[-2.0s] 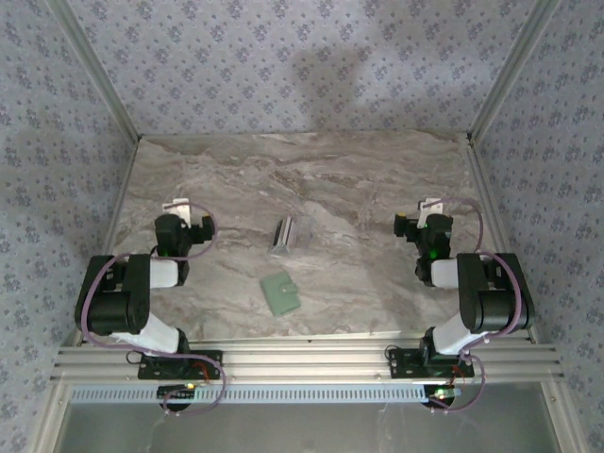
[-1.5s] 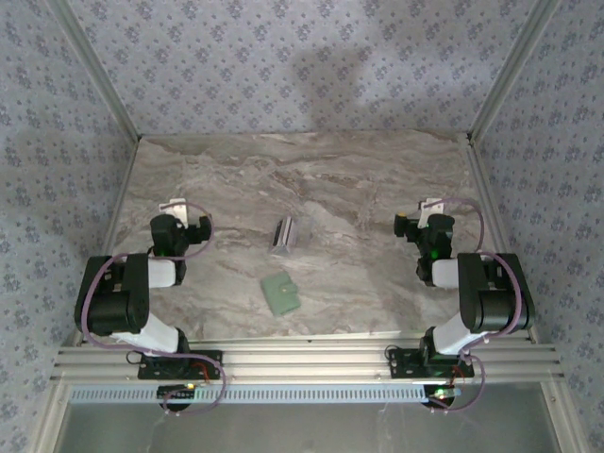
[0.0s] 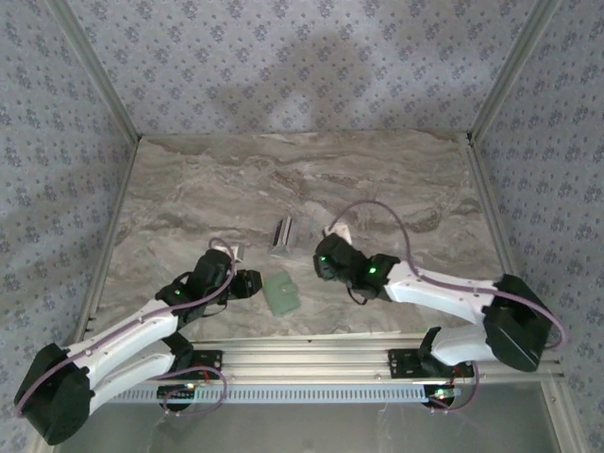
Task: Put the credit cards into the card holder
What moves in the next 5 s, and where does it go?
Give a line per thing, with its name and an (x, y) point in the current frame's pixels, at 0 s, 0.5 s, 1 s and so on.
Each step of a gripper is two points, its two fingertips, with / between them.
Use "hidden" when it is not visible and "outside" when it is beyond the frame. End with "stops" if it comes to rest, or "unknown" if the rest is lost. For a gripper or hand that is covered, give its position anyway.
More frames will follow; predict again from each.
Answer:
robot's left gripper: (254, 279)/(261, 278) (261, 288)/(267, 287) (263, 287)/(268, 286) (258, 288)/(263, 287) (268, 284)/(270, 283) stops
robot's right gripper: (320, 258)/(337, 255) (285, 281)/(296, 276) (277, 291)/(290, 283) (277, 292)/(287, 285) (287, 287)/(288, 286) (305, 282)/(306, 282) (318, 282)/(332, 279) (282, 282)/(293, 278) (289, 284)/(302, 281) (286, 285)/(297, 282) (288, 288)/(299, 285)

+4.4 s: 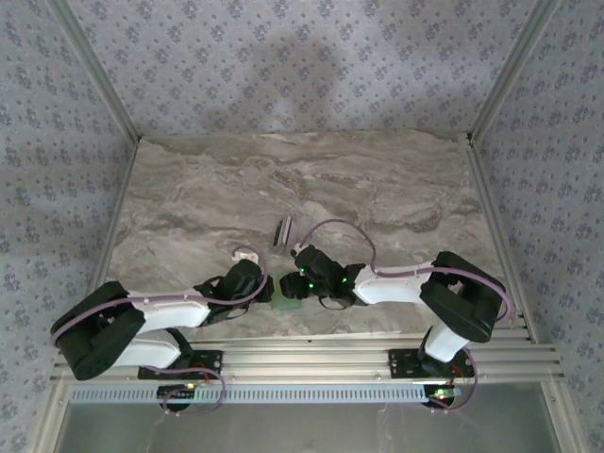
green card holder wallet: (287, 292) (287, 292) (288, 291) (288, 291) (288, 291) (289, 290) (289, 290) (289, 290) (303, 283) (310, 282) (301, 284)
robot's left gripper: (270, 283)/(270, 283) (270, 284)/(270, 284) (273, 282)/(273, 282) (273, 282)/(273, 282) (273, 282)/(273, 282) (273, 282)/(273, 282) (273, 282)/(273, 282) (273, 282)/(273, 282) (267, 288)/(273, 287) (260, 294)/(266, 293) (258, 293)/(263, 293)
robot's right gripper: (284, 285)/(295, 282) (288, 288)/(299, 285) (290, 285)/(299, 282) (284, 281)/(292, 279) (279, 278)/(289, 277) (296, 290)/(307, 289) (293, 293)/(301, 291) (288, 290)/(297, 289) (307, 284)/(308, 284) (299, 287)/(304, 285) (278, 301)/(291, 294)

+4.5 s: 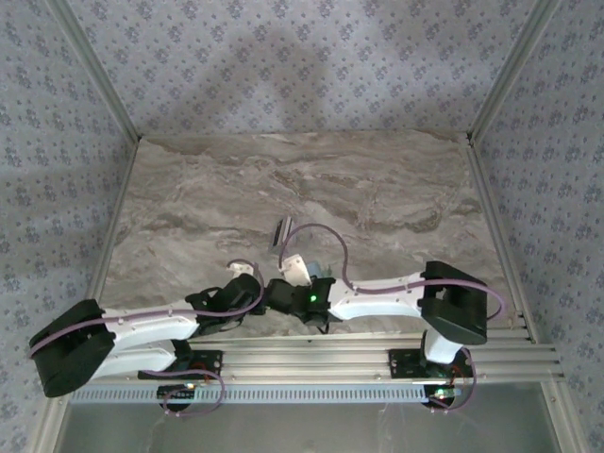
green card holder wallet: (310, 282) (301, 284) (293, 286) (286, 288) (285, 291) stops
robot's left gripper: (261, 294)/(266, 293) (258, 293)/(263, 293) (246, 291)/(252, 291) (255, 279)/(260, 278) (268, 282)/(269, 282) stops
robot's right gripper: (300, 287)/(304, 285) (278, 301)/(291, 294) (271, 306)/(292, 293) (267, 304)/(286, 294) (270, 301)/(282, 295) (281, 298)/(297, 289) (291, 278)/(304, 272) (294, 281)/(309, 273) (296, 277)/(301, 275) (288, 279)/(293, 276) (277, 291)/(288, 285)

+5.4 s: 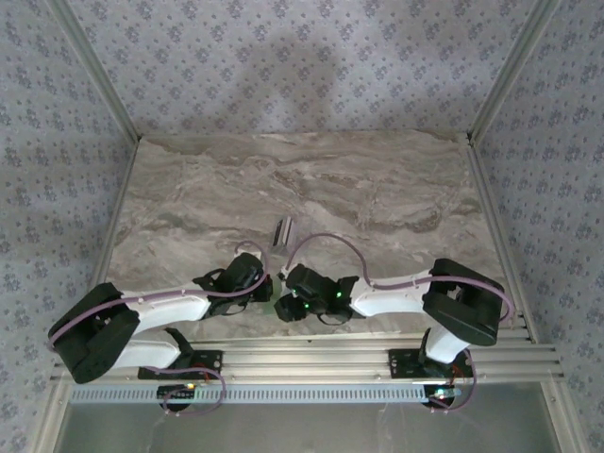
robot's left gripper: (269, 285)/(270, 285) (268, 285)/(269, 285) (266, 285)/(267, 285) (266, 285)/(267, 285) (254, 275)/(258, 274) (248, 279)/(252, 278) (244, 269)/(253, 266) (253, 241)/(262, 236) (263, 241)/(271, 238) (275, 241)/(282, 239) (276, 240)/(283, 238)
robot's right gripper: (279, 308)/(290, 302) (281, 316)/(295, 308) (275, 315)/(293, 305) (262, 307)/(280, 298) (263, 308)/(281, 299) (262, 307)/(280, 297) (279, 255)/(300, 249) (293, 241)/(310, 238) (307, 238)/(321, 236) (301, 233)/(318, 229) (287, 228)/(304, 224)

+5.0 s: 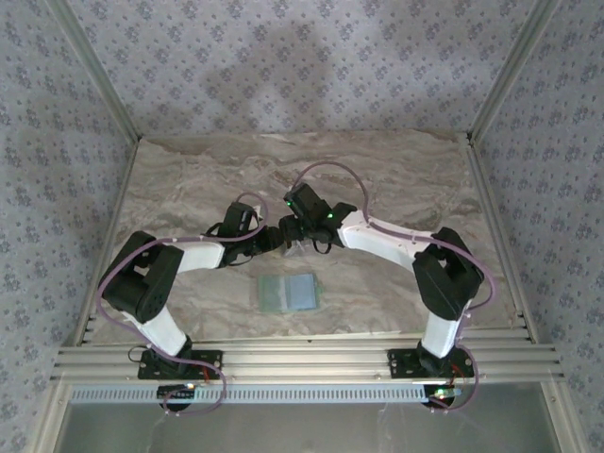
robot's left gripper: (276, 240)/(283, 238) (276, 241)/(282, 238) (276, 241)/(282, 239) (276, 240)/(283, 238) (277, 241)/(283, 239) (276, 242)/(283, 239) (276, 242)/(283, 240) (276, 243)/(282, 241) (277, 238)/(283, 236) (283, 229)/(283, 229) (294, 229)/(294, 229)
robot's right gripper: (287, 228)/(304, 224) (286, 234)/(302, 231) (286, 232)/(299, 230) (289, 231)/(299, 230) (286, 230)/(294, 229) (288, 231)/(299, 229) (286, 233)/(302, 230) (287, 235)/(304, 232) (289, 233)/(303, 232) (296, 233)/(304, 232) (300, 231)/(307, 231)

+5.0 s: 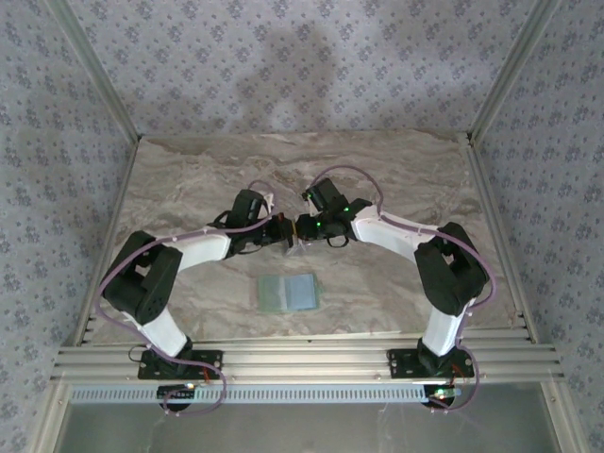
robot's left gripper: (294, 229)/(294, 229) (295, 229)/(295, 229) (293, 226)/(293, 226) (293, 226)/(293, 225) (293, 226)/(293, 225) (299, 228)/(299, 228) (301, 230)/(302, 230) (305, 231)/(305, 231) stops
robot's right gripper: (300, 231)/(307, 231) (297, 231)/(306, 231) (293, 229)/(300, 231) (293, 229)/(296, 230) (295, 229)/(296, 229) (301, 231)/(301, 231) (309, 225)/(309, 225) (311, 234)/(318, 235) (313, 235)/(322, 235) (311, 235)/(318, 235) (315, 232)/(316, 232)

